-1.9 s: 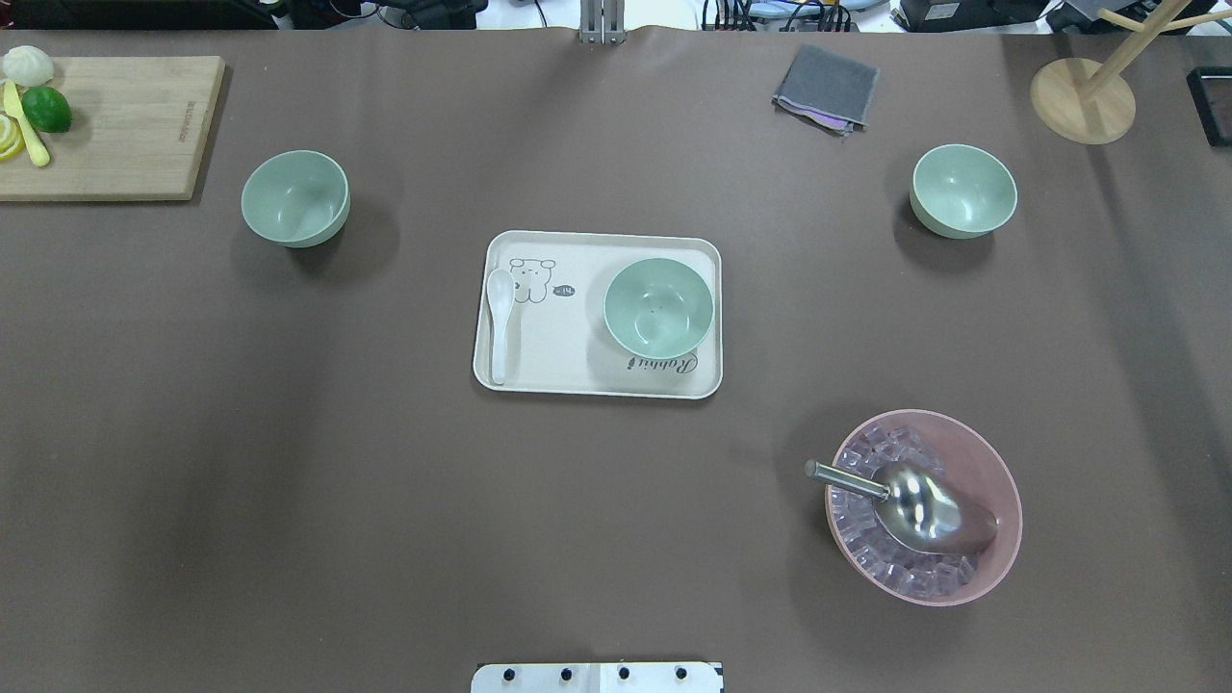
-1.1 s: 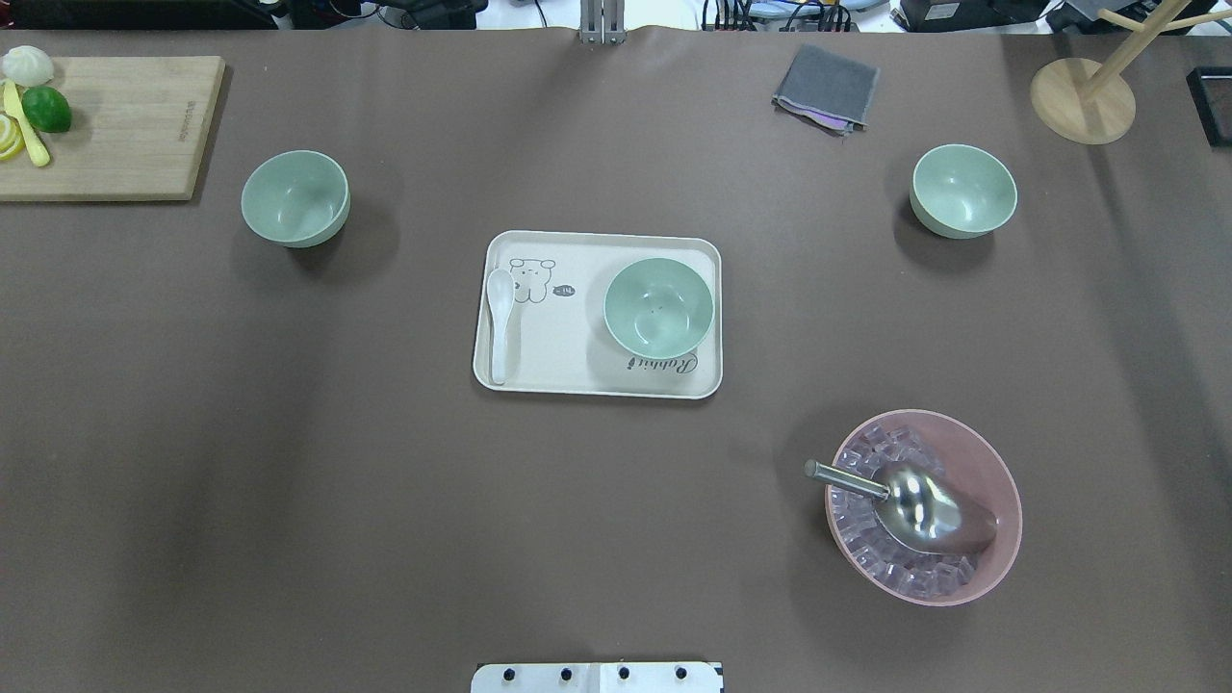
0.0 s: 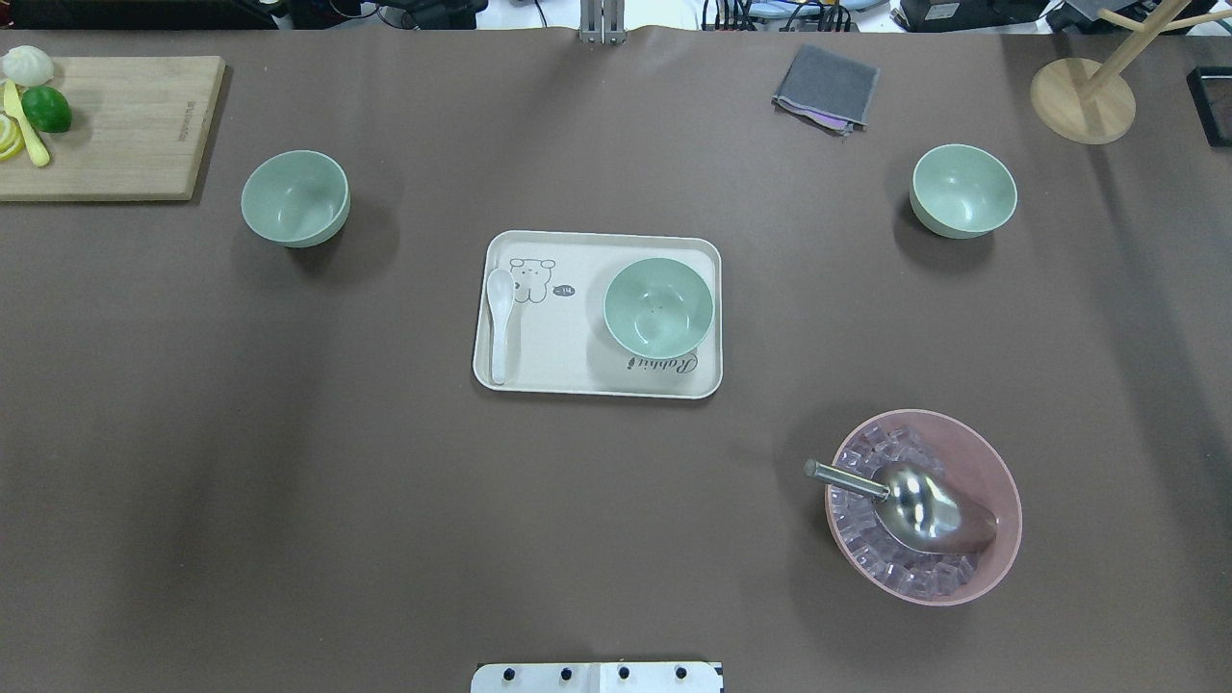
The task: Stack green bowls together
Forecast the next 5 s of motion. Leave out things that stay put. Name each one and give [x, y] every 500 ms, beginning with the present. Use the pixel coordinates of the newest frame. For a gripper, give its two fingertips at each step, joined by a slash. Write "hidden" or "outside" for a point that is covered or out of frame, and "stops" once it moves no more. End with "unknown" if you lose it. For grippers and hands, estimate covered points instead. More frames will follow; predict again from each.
robot's left gripper: outside outside outside outside outside outside [19, 175]/[88, 183] [159, 201]/[221, 204] [197, 195]/[258, 199] [221, 211]/[279, 215] [237, 216]/[278, 220]
robot's right gripper: outside outside outside outside outside outside [1129, 186]/[1198, 180] [1077, 198]/[1140, 190] [1061, 188]/[1123, 179] stops

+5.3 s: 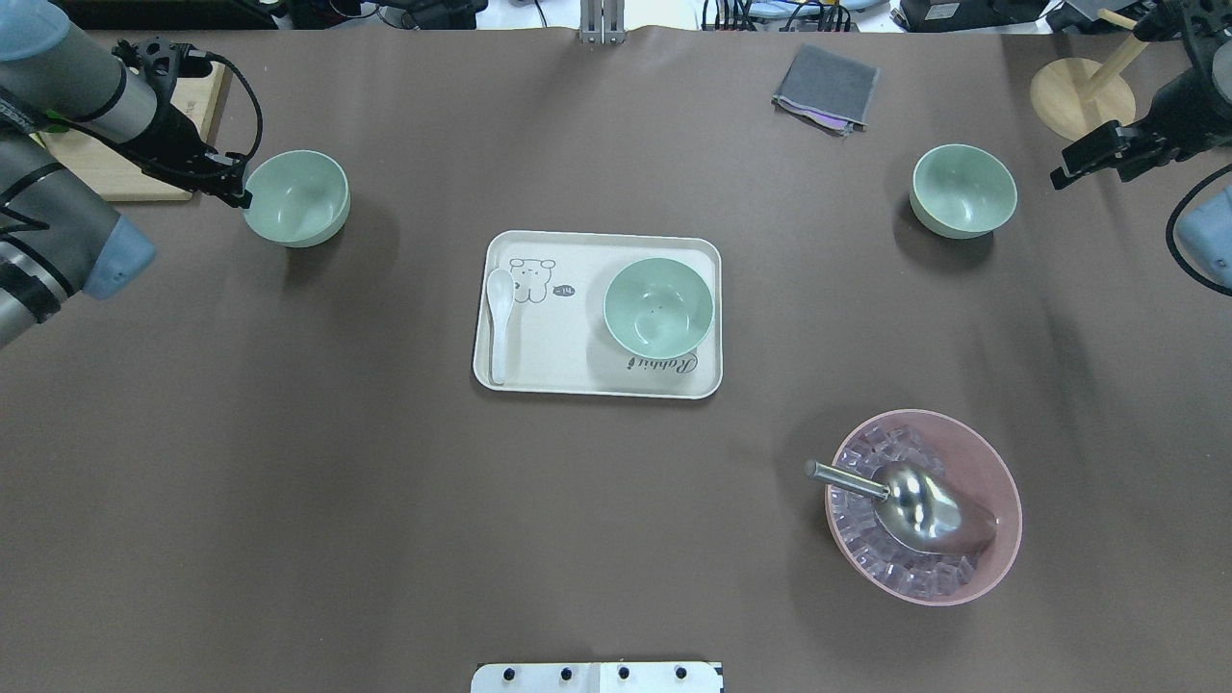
green bowl: [295, 198] [295, 198] [295, 198] [296, 200] [303, 209] [313, 190] [333, 155] [364, 132] [370, 130] [373, 130] [414, 146]
robot's left gripper: [239, 204]/[252, 204] [239, 201]/[244, 201] [225, 199]/[257, 201] [231, 205]/[260, 206] [258, 211]/[265, 211] [259, 188]/[261, 188] [295, 154]/[298, 154] [315, 144]/[317, 143] [322, 141]/[324, 141] [323, 143]/[326, 142] [357, 149]/[360, 149]
robot's right gripper: [1056, 182]/[1118, 174] [1056, 183]/[1118, 176] [1057, 184]/[1119, 177] [1054, 182]/[1116, 176] [1054, 182]/[1116, 175] [1055, 185]/[1116, 179] [1057, 198]/[1113, 194] [1039, 162]/[1092, 156] [1014, 139]/[1075, 137] [975, 185]/[1035, 185] [978, 207]/[1036, 207]

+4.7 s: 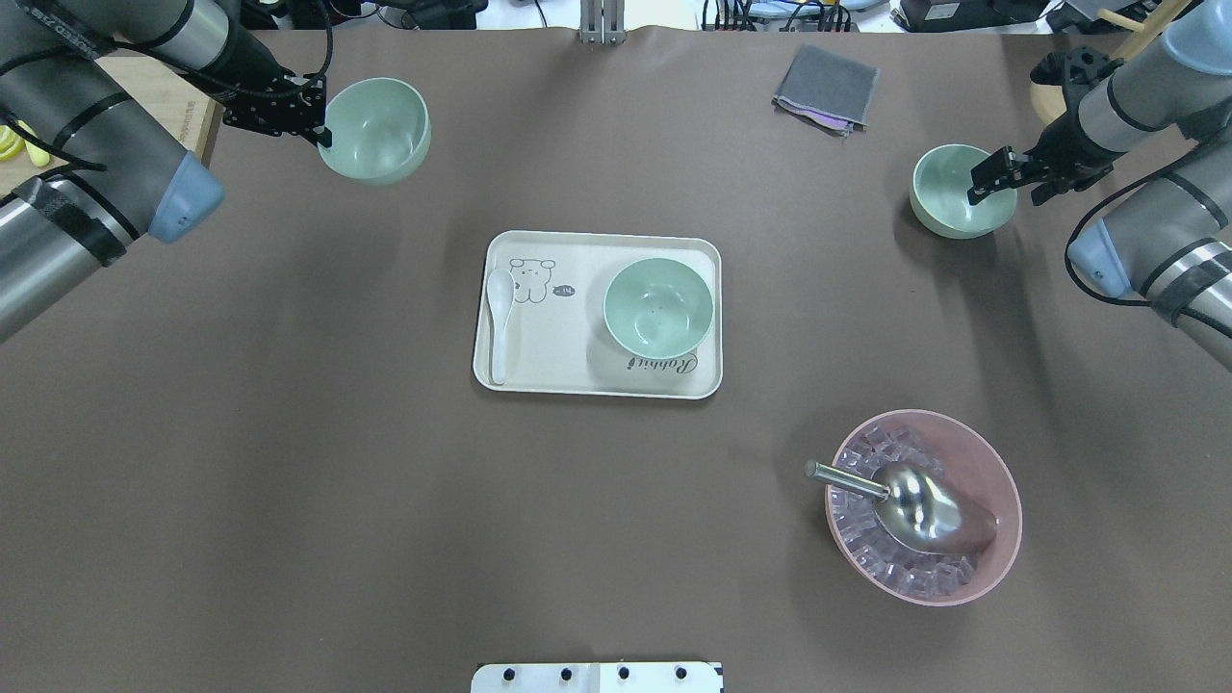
green bowl: [373, 131] [433, 153] [493, 175] [566, 190] [608, 225] [638, 264] [651, 283] [659, 287] [665, 287] [663, 294] [660, 302]
green bowl: [962, 191] [962, 191] [962, 191] [966, 200] [965, 189] [967, 159] [967, 143] [967, 140] [968, 139] [932, 113] [876, 94]
robot's left gripper: [326, 143]/[329, 143] [385, 159]/[388, 158] [463, 195]/[465, 194] [509, 209]/[512, 208] [556, 237]/[558, 236] [585, 284]/[587, 283] [599, 302]/[601, 301] [605, 304]/[608, 303] [611, 297]/[614, 296] [583, 295]/[633, 280] [530, 244]/[593, 218]
robot's right gripper: [974, 197]/[1033, 197] [979, 208]/[1037, 208] [985, 207]/[1030, 208] [1008, 204]/[1014, 204] [1005, 199]/[1007, 199] [1008, 164]/[1010, 164] [1007, 149]/[1010, 149] [1009, 147]/[1011, 148] [1009, 146]/[1011, 147] [1004, 136]/[1006, 137] [916, 104]/[918, 105]

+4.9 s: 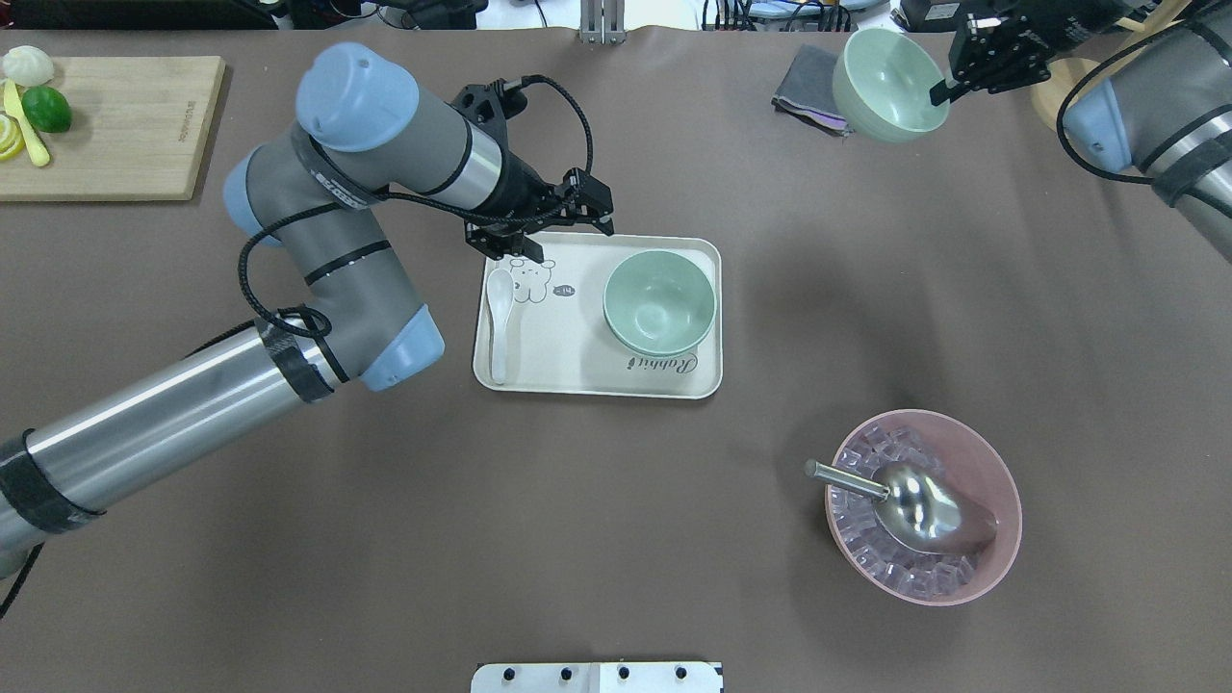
green bowl: [891, 85] [771, 157] [684, 220] [672, 248] [667, 268] [662, 279] [657, 291] stops
robot's left gripper: [541, 252]/[604, 227] [429, 195]/[490, 161] [400, 183]/[460, 147] [399, 184]/[459, 148] [399, 184]/[459, 148] [399, 184]/[459, 148] [399, 183]/[459, 147] [399, 182]/[459, 146] [359, 145]/[420, 111] [91, 48]/[163, 48] outside
robot's right gripper: [932, 102]/[935, 103] [792, 168]/[795, 169] [733, 230]/[735, 230] [721, 254]/[724, 255] [715, 272]/[718, 272] [718, 278]/[720, 278] [691, 288]/[715, 289] [687, 254]/[746, 261] [760, 174]/[820, 187] [958, 135]/[1026, 127] [1219, 167]/outside

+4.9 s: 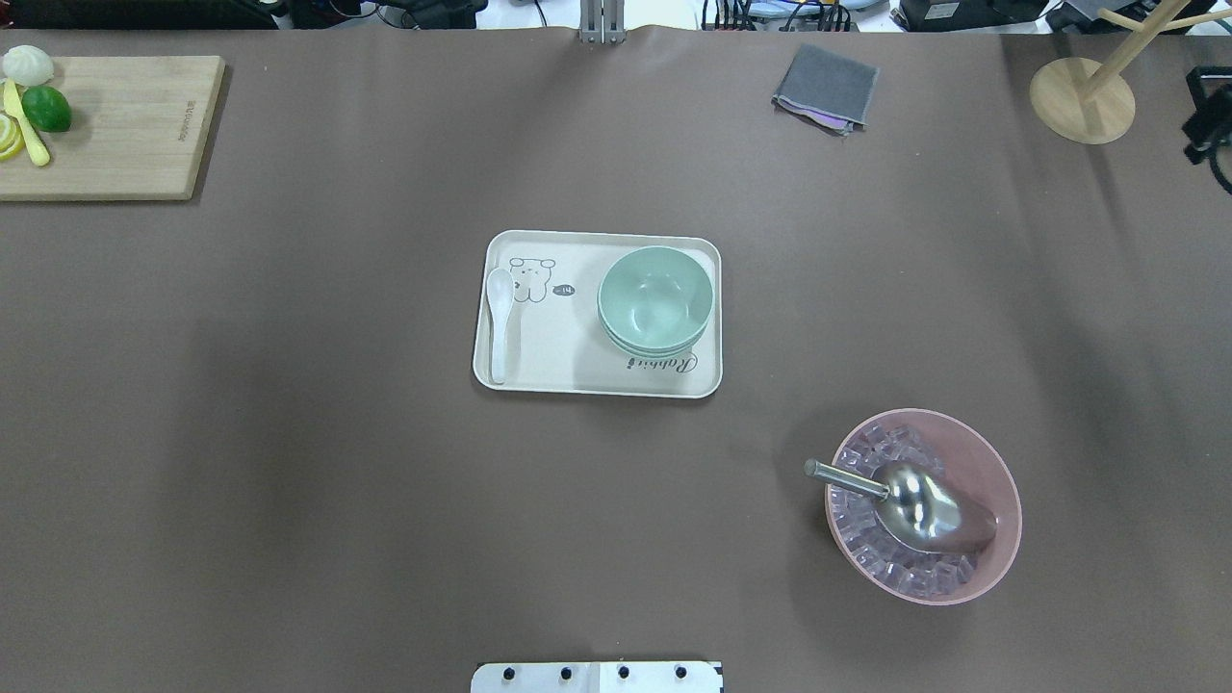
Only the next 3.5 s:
robot's right gripper: [1188, 158]/outside outside outside outside outside stops

